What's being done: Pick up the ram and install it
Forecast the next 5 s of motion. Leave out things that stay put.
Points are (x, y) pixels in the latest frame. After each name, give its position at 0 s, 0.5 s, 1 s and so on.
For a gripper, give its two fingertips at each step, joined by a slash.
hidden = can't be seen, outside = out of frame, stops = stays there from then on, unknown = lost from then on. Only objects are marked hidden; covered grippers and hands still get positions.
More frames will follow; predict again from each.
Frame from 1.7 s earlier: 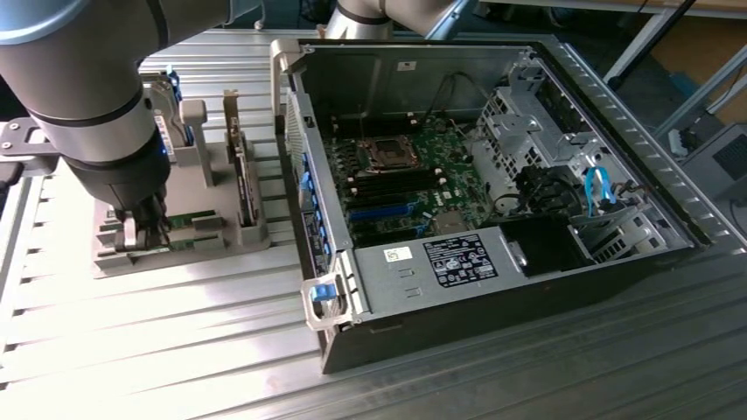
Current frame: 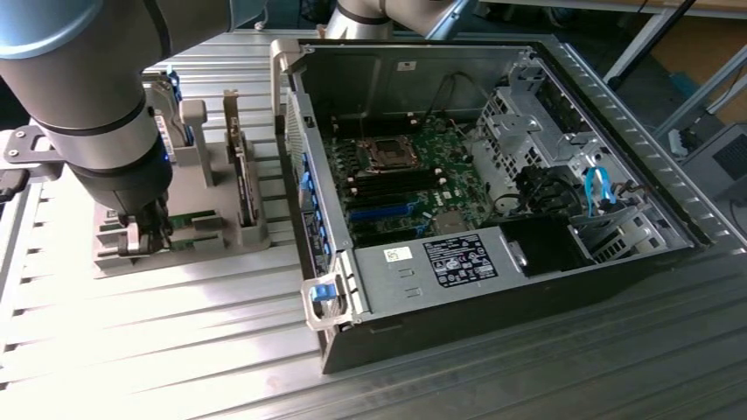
gripper: (139, 247)/(138, 258) (144, 247)/(143, 257) (150, 246)/(149, 256) stops

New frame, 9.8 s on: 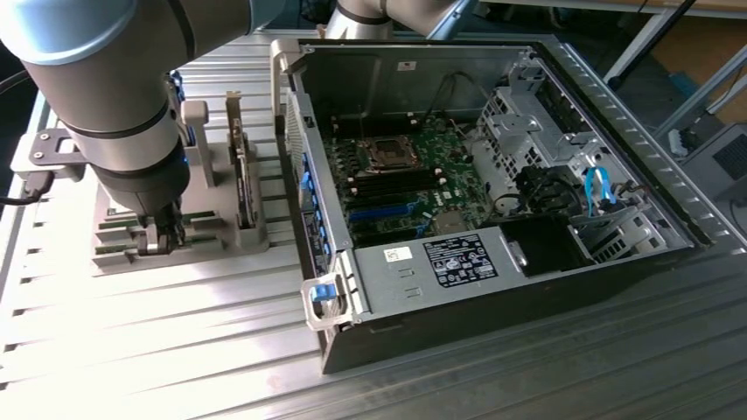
green RAM stick: (156, 246) (156, 246) (156, 246) (156, 245) (156, 245) (156, 243) (155, 241) (154, 240) (152, 238) (151, 235) (150, 232)
gripper: (153, 252)/(153, 254) (153, 251)/(153, 253) (153, 251)/(153, 253) (153, 251)/(153, 253) (153, 251)/(153, 253) (152, 249)/(152, 251) (151, 247)/(151, 249) (150, 246)/(150, 248) (148, 243)/(148, 245) (146, 239)/(146, 241) (145, 237)/(145, 239)

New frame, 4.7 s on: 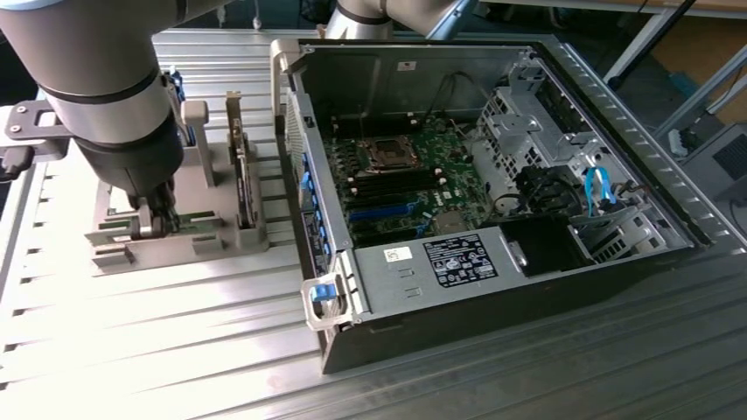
green RAM stick: (151, 233) (149, 230) (148, 227) (146, 224) (144, 221) (143, 219) (141, 217) (140, 215) (138, 213) (136, 208) (134, 205)
gripper: (146, 238)/(146, 240) (144, 235)/(144, 237) (143, 233)/(143, 235) (141, 230)/(141, 232) (140, 226)/(139, 228) (138, 224)/(138, 226) (137, 221)/(137, 223) (136, 219)/(136, 221) (135, 217)/(134, 219) (133, 214)/(133, 216) (131, 210)/(131, 212)

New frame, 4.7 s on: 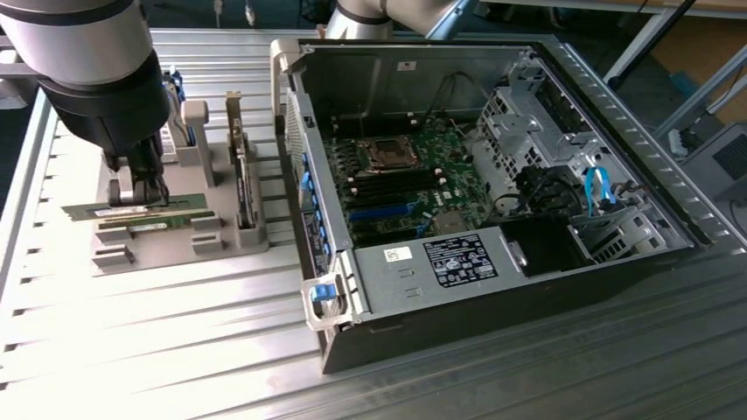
green RAM stick: (135, 207) (134, 203) (132, 200) (130, 197) (129, 194) (127, 191) (126, 188) (123, 183) (121, 179) (119, 176) (117, 173)
gripper: (132, 212)/(132, 214) (130, 209)/(130, 211) (128, 205)/(128, 207) (127, 202)/(127, 204) (125, 199)/(125, 201) (123, 195)/(123, 198) (122, 193)/(121, 195) (120, 189)/(120, 191) (118, 184)/(118, 186) (116, 180)/(116, 183) (115, 177)/(115, 180)

